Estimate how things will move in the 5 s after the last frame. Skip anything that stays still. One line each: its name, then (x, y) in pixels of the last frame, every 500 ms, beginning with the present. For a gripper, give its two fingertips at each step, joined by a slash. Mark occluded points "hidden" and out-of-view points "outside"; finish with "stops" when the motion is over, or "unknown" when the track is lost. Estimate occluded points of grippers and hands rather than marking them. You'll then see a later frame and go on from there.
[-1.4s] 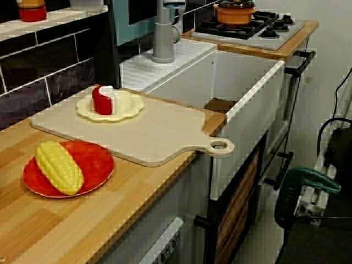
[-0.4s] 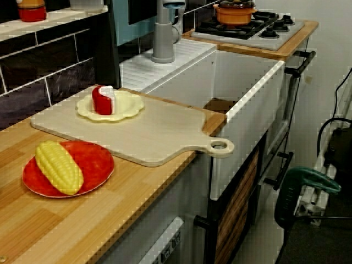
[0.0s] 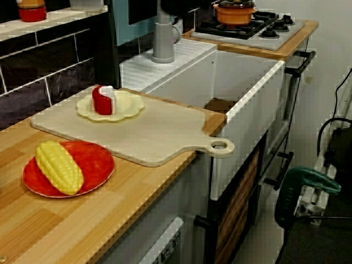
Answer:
yellow toy corn cob: (59, 167) (59, 167) (59, 167) (59, 167) (59, 167) (59, 167) (59, 167) (60, 167) (59, 167) (58, 167) (60, 153)
black robot gripper: (172, 15)/(202, 7) (128, 49)/(164, 41) (85, 82)/(125, 74) (59, 107)/(103, 98) (46, 125)/(90, 117) (33, 144)/(78, 135) (31, 154)/(74, 145) (31, 163)/(71, 153) (33, 170)/(69, 158) (37, 174)/(68, 161) (41, 163)/(69, 148)

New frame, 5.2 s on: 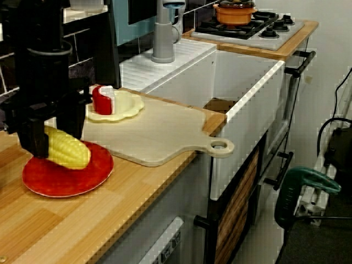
yellow toy corn cob: (61, 146) (88, 124) (114, 109) (139, 108) (163, 106) (177, 106) (183, 107) (187, 109) (181, 113) (177, 116) (172, 119)
black robot gripper: (42, 157)/(69, 141) (68, 132)/(96, 117) (94, 117)/(121, 102) (119, 115)/(144, 101) (144, 113)/(167, 99) (158, 112)/(180, 99) (165, 113)/(187, 101) (170, 115)/(192, 103) (165, 119)/(186, 107) (162, 119)/(184, 107) (160, 116)/(184, 104)

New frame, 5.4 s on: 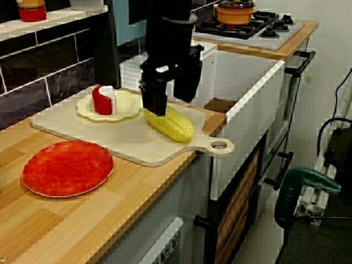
black robot gripper: (159, 114)/(184, 101) (134, 96)/(163, 87) (108, 78)/(142, 73) (90, 85)/(128, 81) (89, 88)/(126, 84) (88, 90)/(124, 86) (89, 95)/(123, 90) (91, 100)/(123, 94) (93, 104)/(121, 98) (94, 108)/(120, 102) (92, 110)/(117, 102)

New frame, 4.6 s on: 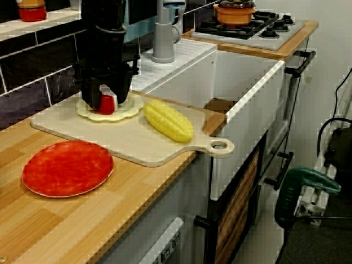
red and white toy food slice: (105, 100) (101, 100) (95, 102) (85, 105) (77, 112) (73, 122) (69, 133) (74, 145) (78, 159) (79, 165) (79, 165)
black robot gripper: (95, 108)/(119, 103) (91, 110)/(116, 102) (85, 114)/(110, 103) (74, 119)/(102, 106) (66, 126)/(94, 113) (61, 136)/(90, 124) (56, 147)/(85, 135) (61, 158)/(90, 146) (62, 165)/(94, 150) (62, 164)/(95, 148) (62, 159)/(96, 141)

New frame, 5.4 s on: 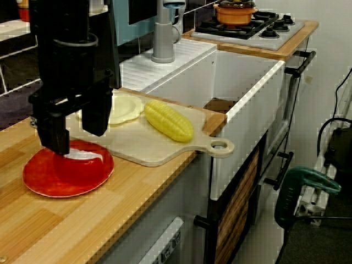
black robot gripper: (62, 154)/(96, 135) (76, 140)/(109, 121) (98, 128)/(130, 111) (123, 116)/(152, 101) (140, 110)/(167, 96) (145, 113)/(172, 100) (150, 116)/(178, 104) (154, 119)/(182, 109) (153, 124)/(180, 113) (152, 129)/(178, 117) (153, 133)/(175, 120)

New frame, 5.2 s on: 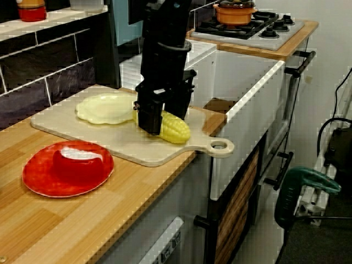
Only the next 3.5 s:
yellow toy corn cob: (162, 124) (162, 118) (152, 111) (139, 103) (127, 95) (122, 100) (118, 103) (117, 104)
black robot gripper: (153, 134)/(174, 122) (153, 129)/(174, 115) (144, 121)/(164, 107) (132, 113)/(151, 99) (119, 104)/(139, 91) (114, 107)/(133, 94) (111, 109)/(132, 97) (115, 114)/(137, 98)

